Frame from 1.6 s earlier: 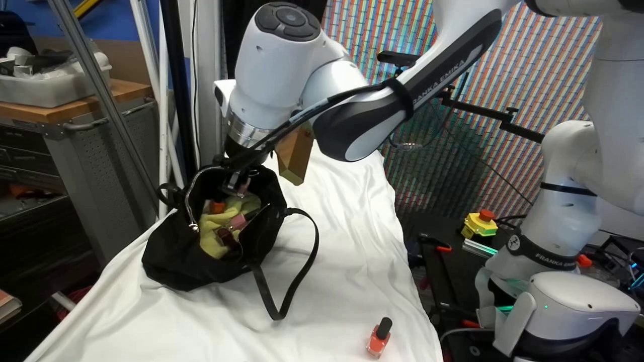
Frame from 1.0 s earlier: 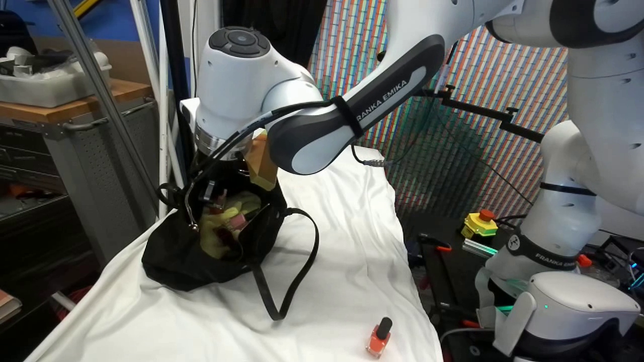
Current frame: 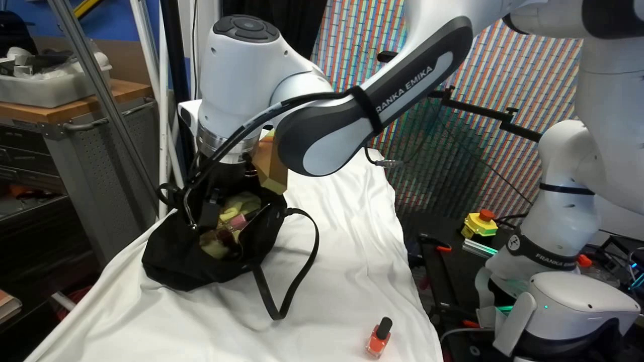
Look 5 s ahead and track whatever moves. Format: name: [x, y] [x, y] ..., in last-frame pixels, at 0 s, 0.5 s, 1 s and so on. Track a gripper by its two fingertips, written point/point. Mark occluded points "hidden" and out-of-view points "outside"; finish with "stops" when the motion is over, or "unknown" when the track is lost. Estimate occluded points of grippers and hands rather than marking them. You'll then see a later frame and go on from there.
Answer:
gripper: [219, 191]/[209, 225] [267, 208]/[263, 246] [316, 244]/[320, 288] [331, 286]/[343, 339] [331, 294]/[341, 347] [332, 285]/[331, 332] [342, 285]/[336, 329] [350, 291]/[344, 335] [355, 299]/[349, 344] [356, 303]/[350, 347] [355, 304]/[350, 348]

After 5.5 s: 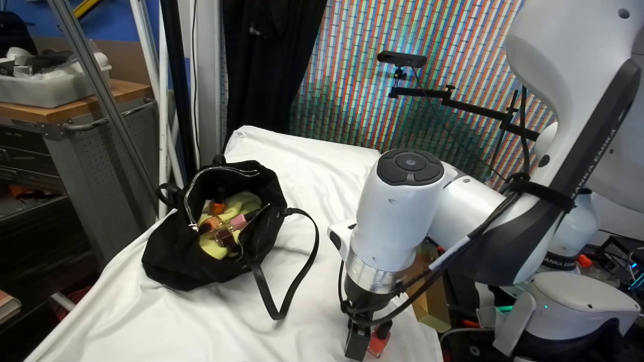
gripper: [356, 305]/[351, 351] [360, 310]/[356, 360] [366, 310]/[362, 361] [371, 314]/outside [369, 313]/outside [368, 311]/outside [373, 315]/outside [378, 317]/outside [377, 316]/outside [373, 310]/[371, 361] [369, 304]/[366, 354]

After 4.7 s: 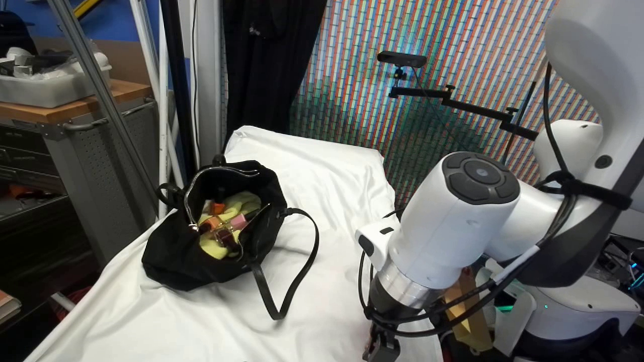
gripper: [371, 307]/[368, 357] [366, 304]/[364, 352] [364, 309]/[364, 358] [361, 312]/outside [361, 308]/[361, 360] [366, 309]/outside [372, 314]/outside [375, 318]/outside [373, 320]/outside [369, 326]/outside [364, 328]/[364, 350]

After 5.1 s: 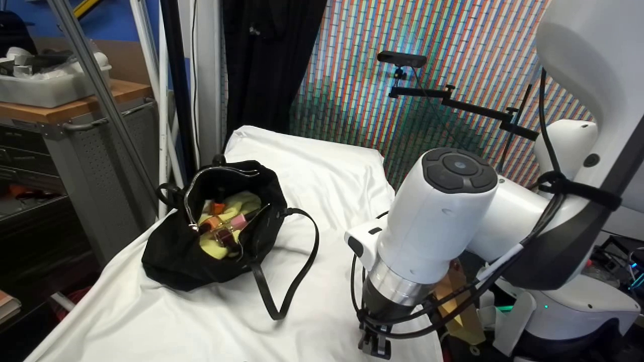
red nail polish bottle with black cap: [375, 331] [356, 304] [314, 248] [277, 210] [249, 211] [222, 212] [227, 225] [228, 230] stops
gripper: [364, 327]/[364, 349] [348, 301]/[346, 321] [303, 242]/[299, 259] [264, 195]/[259, 210] [230, 190]/[225, 204] [213, 184]/[205, 202] [215, 180]/[203, 211] [231, 192]/[221, 226] [278, 227]/[272, 268] [327, 266]/[330, 315] [352, 297]/[359, 354]

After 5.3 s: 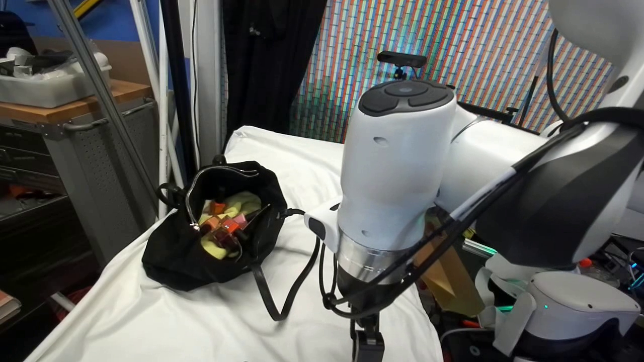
gripper: [353, 307]/outside [348, 321]/outside [340, 345]/outside outside outside outside outside outside outside outside outside

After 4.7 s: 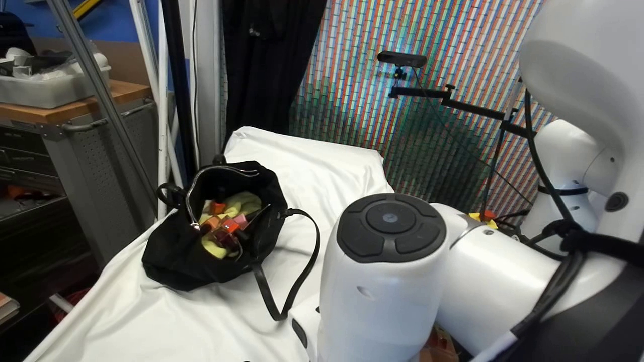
mauve nail polish bottle: hidden hidden hidden hidden hidden hidden [304, 300] [274, 212] [248, 190] [240, 201] [240, 209]
gripper: outside outside outside outside outside outside [307, 292]/[302, 312] [277, 208]/[270, 220] [254, 188]/[247, 199] [244, 186]/[230, 205] [248, 190]/[231, 216]

